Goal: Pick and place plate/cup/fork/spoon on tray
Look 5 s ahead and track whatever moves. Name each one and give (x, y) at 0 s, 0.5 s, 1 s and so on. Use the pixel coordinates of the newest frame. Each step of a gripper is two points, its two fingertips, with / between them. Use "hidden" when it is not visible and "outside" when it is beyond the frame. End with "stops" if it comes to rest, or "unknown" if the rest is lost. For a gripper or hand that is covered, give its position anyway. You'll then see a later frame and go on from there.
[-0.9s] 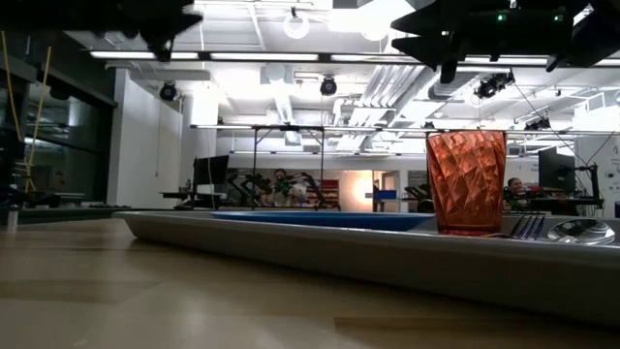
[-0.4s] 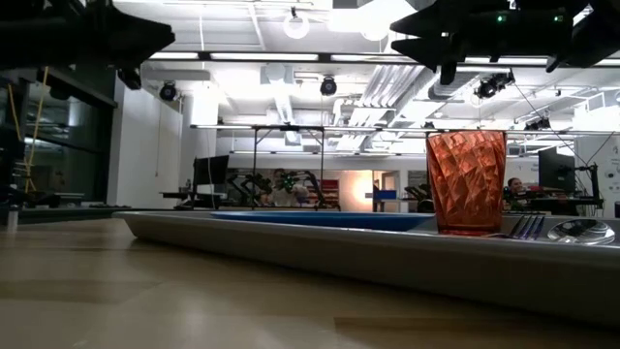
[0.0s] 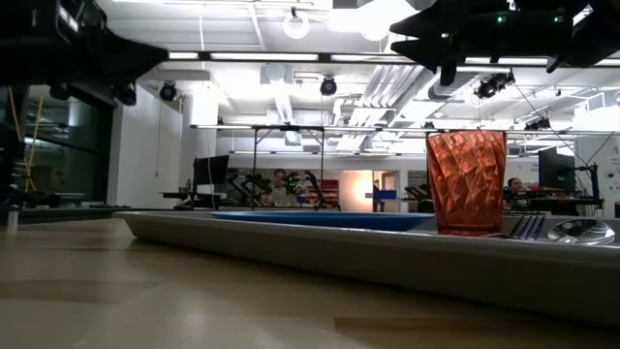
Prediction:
robot's left gripper: (169, 51)/(169, 51) (160, 62)/(160, 62) (151, 75)/(151, 75) stops
robot's right gripper: (388, 29)/(389, 46) (387, 37)/(388, 54) (387, 40)/(388, 57) (387, 41)/(388, 58) (399, 33)/(399, 43) (448, 28)/(448, 28) (481, 44)/(481, 44) (480, 69)/(480, 69) (482, 92)/(482, 92) stops

